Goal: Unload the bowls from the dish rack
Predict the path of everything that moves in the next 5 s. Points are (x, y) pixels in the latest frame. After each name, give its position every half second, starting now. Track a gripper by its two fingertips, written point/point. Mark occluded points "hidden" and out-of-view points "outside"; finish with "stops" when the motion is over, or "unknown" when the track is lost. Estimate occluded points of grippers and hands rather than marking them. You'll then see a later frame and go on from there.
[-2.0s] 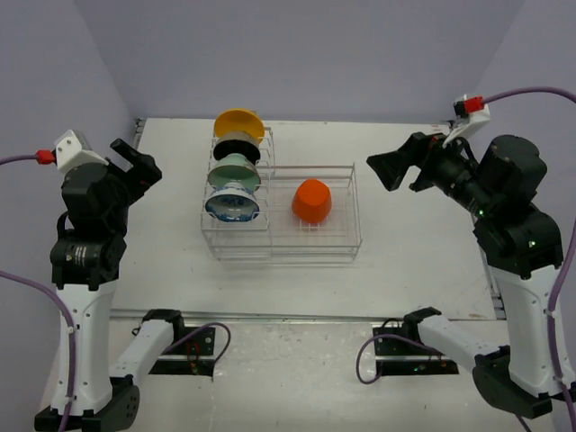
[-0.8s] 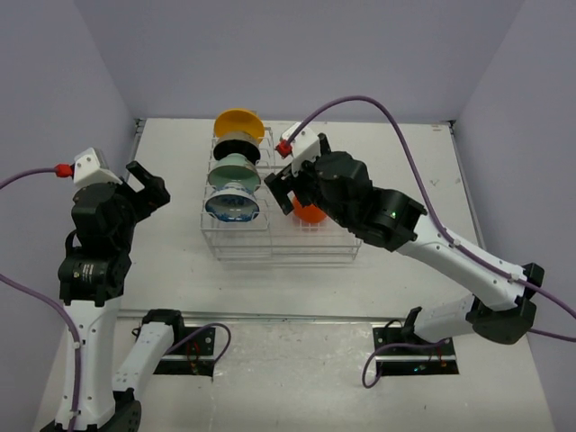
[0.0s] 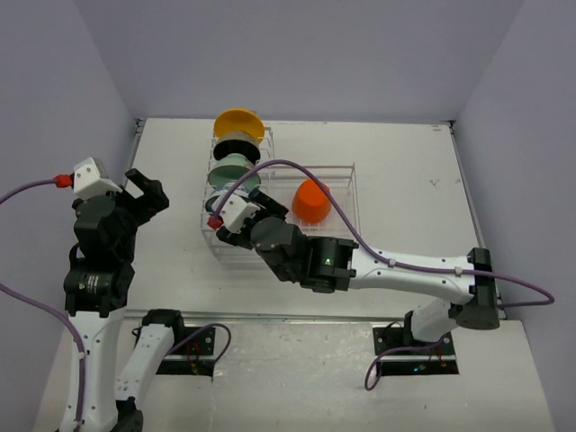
robot's left gripper: (124, 198)/(157, 181) (124, 202)/(158, 185) (123, 202)/(157, 186) (122, 202)/(157, 186) (126, 205)/(160, 189) (129, 208)/(162, 193) (134, 211)/(167, 196) (153, 206)/(176, 197) (173, 195)/(173, 195) (190, 195)/(190, 195) (197, 199)/(197, 199)
robot's right gripper: (238, 215)/(256, 193) (227, 204)/(244, 182) (224, 203)/(239, 182) (236, 191)/(249, 174) (235, 191)/(242, 181) (237, 187)/(240, 183) stops

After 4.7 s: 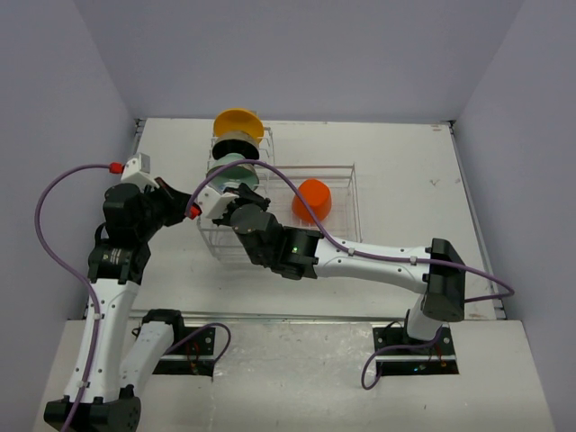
blue and white patterned bowl: (231, 201) (231, 200) (231, 199) (230, 195) (229, 189) (240, 176) (253, 171) (244, 169) (242, 188) (244, 212) (232, 202)
robot's left gripper: (193, 196)/(193, 196) (198, 201)/(198, 201) (200, 203)/(200, 203) (200, 202)/(200, 202) (200, 202)/(200, 202) (197, 202)/(201, 200) (189, 205)/(203, 199) (171, 193)/(189, 186) (174, 188)/(189, 190) (183, 185)/(201, 187) (196, 198)/(211, 200)
robot's right gripper: (239, 187)/(241, 184) (239, 186)/(241, 184) (240, 186)/(242, 183) (238, 179)/(240, 176) (237, 178)/(239, 176) (265, 155)/(267, 153) (278, 160)/(281, 157) (269, 149)/(272, 146) (264, 184)/(266, 182) (260, 193)/(262, 191) (249, 183)/(251, 181)

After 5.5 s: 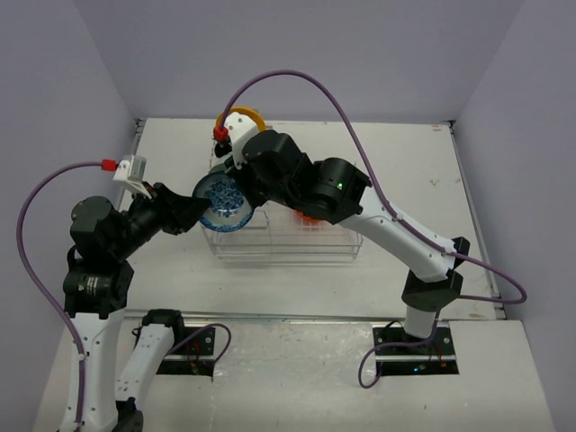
blue and white patterned bowl: (223, 202) (215, 205) (215, 205) (214, 204) (212, 200) (183, 183) (159, 164) (154, 156) (154, 160) (155, 166) (157, 166)
robot's left gripper: (200, 198)/(209, 199) (204, 197)/(204, 197) (204, 197)/(204, 197) (204, 197)/(204, 197) (203, 194)/(203, 194) (179, 179)/(180, 179) (144, 165)/(144, 164) (126, 161)/(127, 160) (142, 169)/(143, 168) (146, 180)/(147, 179) (143, 177)/(149, 170)
robot's right gripper: (238, 184)/(241, 182) (226, 182)/(228, 180) (225, 182)/(227, 180) (219, 188)/(226, 181) (209, 211)/(231, 183) (271, 167)/(308, 137) (265, 209)/(295, 180) (269, 199)/(300, 171) (252, 190)/(281, 164) (247, 189)/(274, 162) (246, 189)/(270, 163)

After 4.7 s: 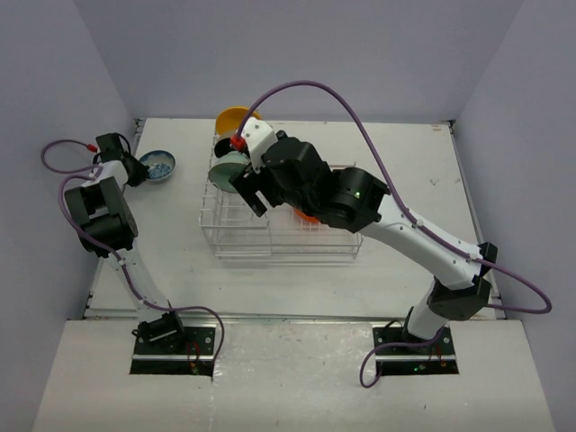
robot's left gripper: (146, 177)/(146, 176) (141, 181)/(152, 170) (131, 174)/(144, 159) (121, 164)/(134, 148) (140, 180)/(154, 164) (143, 184)/(157, 168) (148, 193)/(162, 178) (152, 200)/(166, 186) (153, 200)/(168, 187) (158, 205)/(172, 192) (160, 206)/(175, 194)
robot's right gripper: (247, 190)/(274, 164) (247, 193)/(270, 167) (247, 192)/(268, 166) (253, 184)/(270, 162) (248, 172)/(264, 151) (242, 176)/(255, 157) (237, 176)/(246, 161) (233, 171)/(242, 156) (235, 166)/(242, 155) (242, 157)/(244, 155) (245, 158)/(246, 156)

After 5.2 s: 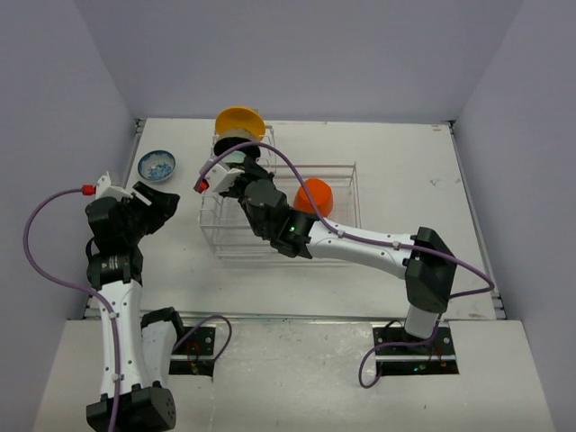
pale green bowl: (235, 172) (235, 172) (234, 172) (234, 171) (235, 169) (235, 165) (229, 156) (222, 160) (227, 181) (222, 184) (210, 179)
robot's left gripper: (162, 208)/(176, 196) (164, 208)/(179, 197) (167, 214)/(181, 202) (168, 216)/(182, 204) (168, 217)/(182, 205) (167, 217)/(182, 205) (150, 195)/(168, 182) (153, 162)/(174, 160) (164, 165)/(183, 168) (177, 181)/(192, 183) (182, 187)/(196, 187)
robot's right gripper: (245, 158)/(246, 157) (246, 159)/(248, 157) (246, 160)/(248, 159) (247, 162)/(248, 160) (248, 159)/(249, 158) (249, 156)/(250, 154) (244, 142)/(245, 141) (246, 133)/(248, 131) (246, 162)/(248, 160) (239, 161)/(241, 159) (227, 156)/(229, 154)

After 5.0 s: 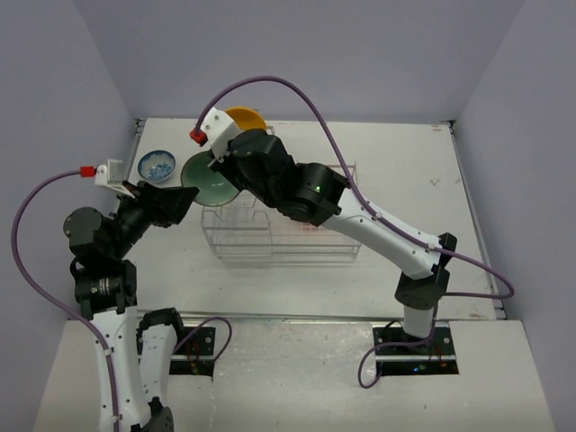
pale green bowl: (211, 179) (204, 182) (201, 180) (198, 176) (190, 167) (159, 144) (150, 139) (155, 136) (156, 141) (159, 149) (160, 158)
robot's left gripper: (182, 186)/(196, 187) (187, 179)/(192, 179) (192, 177)/(192, 177) (190, 174)/(191, 174) (181, 167)/(181, 167) (136, 148)/(136, 148) (133, 153)/(133, 153) (144, 148)/(145, 148) (146, 155)/(146, 155) (146, 160)/(146, 159) (150, 172)/(150, 171)
robot's right gripper: (227, 157)/(229, 155) (219, 164)/(221, 162) (212, 157)/(214, 155) (198, 170)/(213, 152) (202, 174)/(234, 142) (270, 178)/(305, 148) (276, 190)/(309, 163) (283, 193)/(316, 168) (291, 186)/(325, 162) (288, 182)/(322, 159) (287, 183)/(322, 160)

